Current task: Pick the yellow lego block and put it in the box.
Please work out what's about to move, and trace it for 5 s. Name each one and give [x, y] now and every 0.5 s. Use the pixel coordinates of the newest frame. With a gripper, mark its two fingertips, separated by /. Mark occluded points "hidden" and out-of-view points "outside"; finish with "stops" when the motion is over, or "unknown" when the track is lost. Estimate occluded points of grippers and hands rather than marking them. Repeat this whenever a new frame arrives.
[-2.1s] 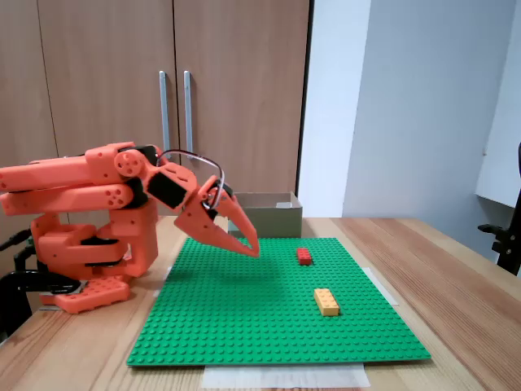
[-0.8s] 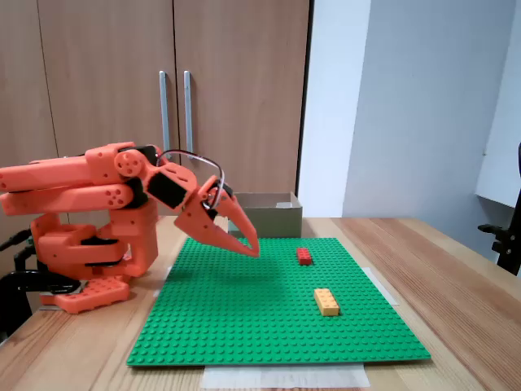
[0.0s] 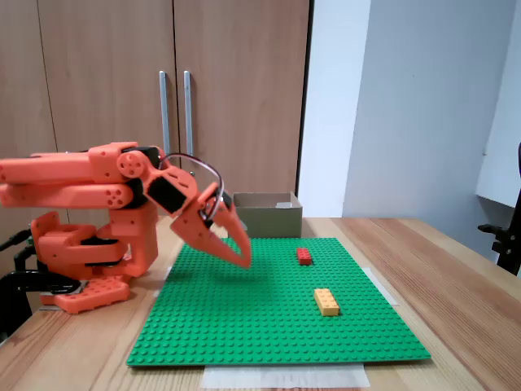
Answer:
gripper: [245, 268]/[245, 268] [258, 259]/[267, 254] [272, 265]/[309, 258] [297, 273]/[338, 268] [302, 289]/[339, 288] [301, 302]/[339, 302] [308, 311]/[350, 310] [311, 312]/[351, 311] [309, 302]/[345, 299] [305, 305]/[341, 303] [301, 311]/[333, 310]

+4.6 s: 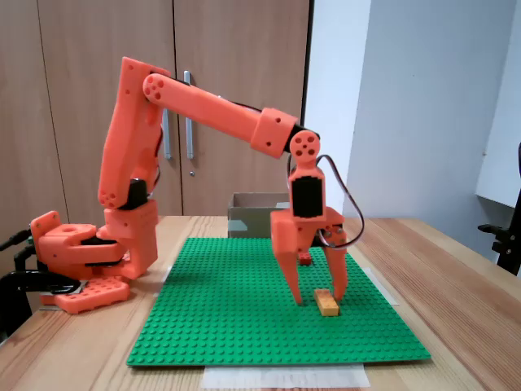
yellow lego block: [326, 302] [323, 303] [299, 279] [274, 256] [255, 225] [259, 172] [264, 156] [264, 185] [261, 209] hidden hidden
gripper: [302, 306]/[338, 305] [302, 312]/[331, 311] [304, 312]/[315, 311] [285, 290]/[298, 288] [248, 238]/[259, 234] [257, 171]/[264, 166] [261, 159]/[265, 155] [255, 193]/[260, 190] [259, 219]/[263, 217] [262, 224]/[269, 219] [266, 181]/[272, 173]

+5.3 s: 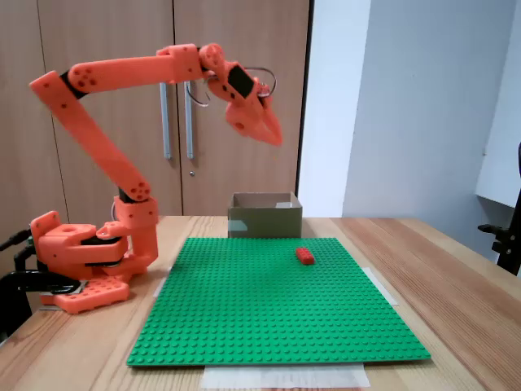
gripper: [276, 151]/[277, 149] [308, 106]/[308, 105] [287, 174]/[287, 174] [276, 230]/[276, 230] [265, 251]/[265, 251] [251, 266]/[251, 266] stops

